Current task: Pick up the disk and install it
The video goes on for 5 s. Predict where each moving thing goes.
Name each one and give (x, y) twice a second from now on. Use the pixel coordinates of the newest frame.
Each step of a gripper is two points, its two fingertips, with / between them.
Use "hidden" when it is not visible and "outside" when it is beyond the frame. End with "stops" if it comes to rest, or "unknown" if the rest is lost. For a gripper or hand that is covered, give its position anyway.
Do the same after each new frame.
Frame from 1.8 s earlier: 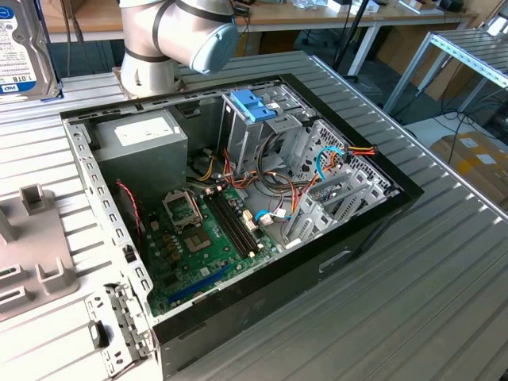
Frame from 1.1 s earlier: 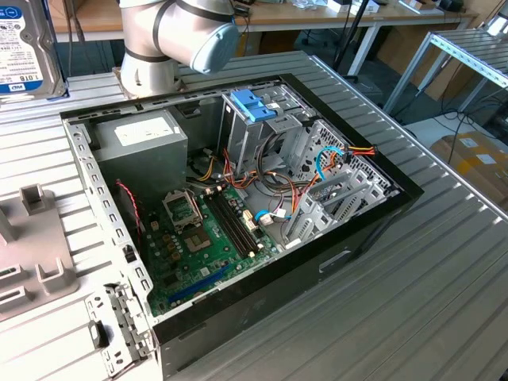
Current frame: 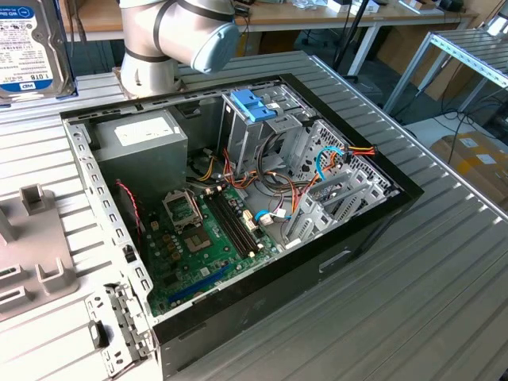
hard disk in blue caddy: (23, 33) (27, 32) (32, 32) (35, 31) (39, 31) (44, 31) (48, 31) (53, 31) (59, 30) (64, 30) (69, 30)
gripper: outside outside outside outside outside outside/(1, 25) (3, 12)/(7, 24) (9, 12)/(13, 24) (15, 11)/(19, 24) (24, 11)/(28, 23) (29, 10)/(34, 23)

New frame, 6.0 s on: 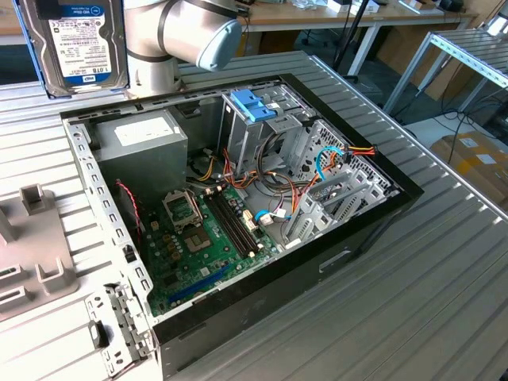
hard disk in blue caddy: (79, 29) (81, 30) (84, 31) (87, 32) (87, 33) (87, 33) (88, 34) (89, 36) (91, 39) (92, 43) (94, 46)
gripper: (44, 10)/(49, 22) (51, 10)/(56, 22) (53, 12)/(59, 23) (56, 13)/(61, 25) (56, 13)/(62, 26) (56, 14)/(62, 26) (57, 15)/(63, 27) (58, 17)/(64, 29) (61, 23)/(67, 35) (63, 26)/(69, 39) (64, 28)/(70, 41)

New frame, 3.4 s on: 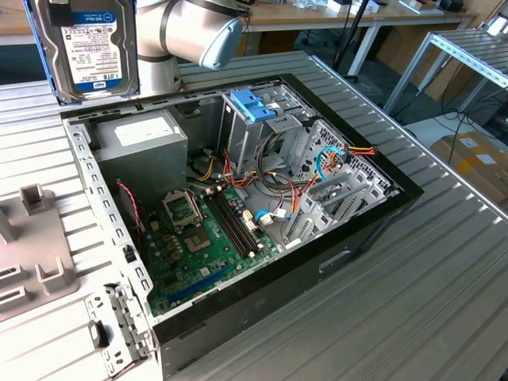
hard disk in blue caddy: (89, 35) (91, 39) (92, 42) (94, 46) (95, 49) (97, 52) (98, 54) (99, 56) (100, 58) (101, 61) (102, 64)
gripper: (58, 16)/(64, 29) (60, 21)/(66, 34) (63, 26)/(69, 39) (64, 28)/(70, 41) (65, 30)/(71, 43) (66, 32)/(72, 45) (67, 34)/(73, 48) (68, 36)/(75, 50) (69, 39)/(76, 53) (70, 41)/(77, 55) (72, 44)/(79, 58)

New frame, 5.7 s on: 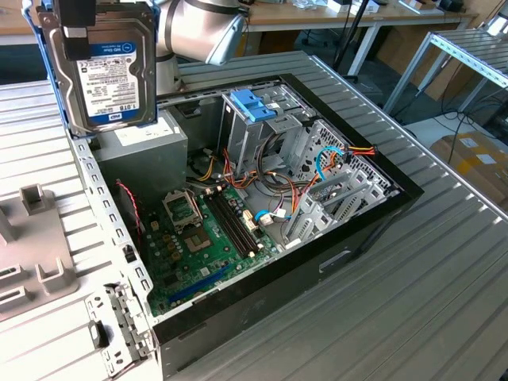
hard disk in blue caddy: (104, 67) (105, 69) (107, 72) (108, 75) (110, 77) (111, 80) (113, 83) (114, 86) (116, 89) (117, 92) (119, 94)
gripper: (74, 47)/(81, 62) (75, 49)/(82, 64) (76, 52)/(83, 67) (77, 55)/(85, 70) (79, 57)/(86, 73) (80, 60)/(88, 76) (81, 63)/(89, 79) (83, 65)/(91, 82) (85, 69)/(93, 85) (86, 71)/(94, 88) (87, 73)/(95, 91)

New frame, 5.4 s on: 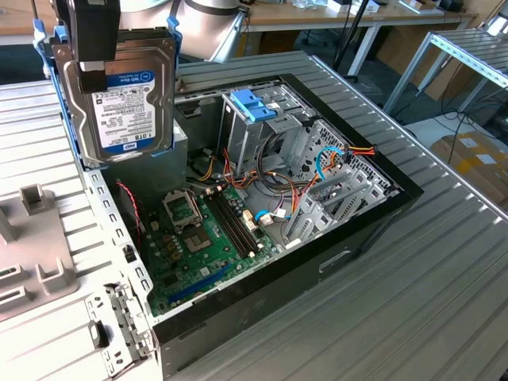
hard disk in blue caddy: (120, 97) (122, 100) (123, 104) (125, 107) (127, 111) (129, 114) (130, 117) (132, 120) (133, 122) (134, 125) (136, 128)
gripper: (88, 76)/(97, 94) (90, 80)/(99, 97) (92, 84)/(101, 102) (94, 87)/(103, 105) (96, 90)/(105, 109) (98, 94)/(107, 113) (99, 97)/(108, 116) (100, 99)/(110, 119) (102, 101)/(111, 121) (103, 104)/(113, 124) (104, 107)/(114, 128)

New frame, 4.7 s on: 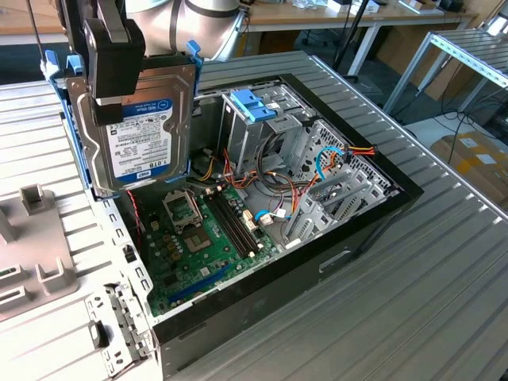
hard disk in blue caddy: (135, 126) (136, 129) (138, 132) (139, 135) (141, 138) (142, 141) (144, 144) (145, 147) (147, 150) (148, 153) (150, 156)
gripper: (103, 105)/(113, 125) (105, 108)/(115, 128) (106, 110)/(116, 131) (107, 113)/(118, 134) (109, 116)/(119, 137) (111, 119)/(121, 141) (112, 122)/(123, 143) (114, 125)/(124, 147) (116, 129)/(127, 151) (117, 131)/(128, 154) (118, 134)/(129, 157)

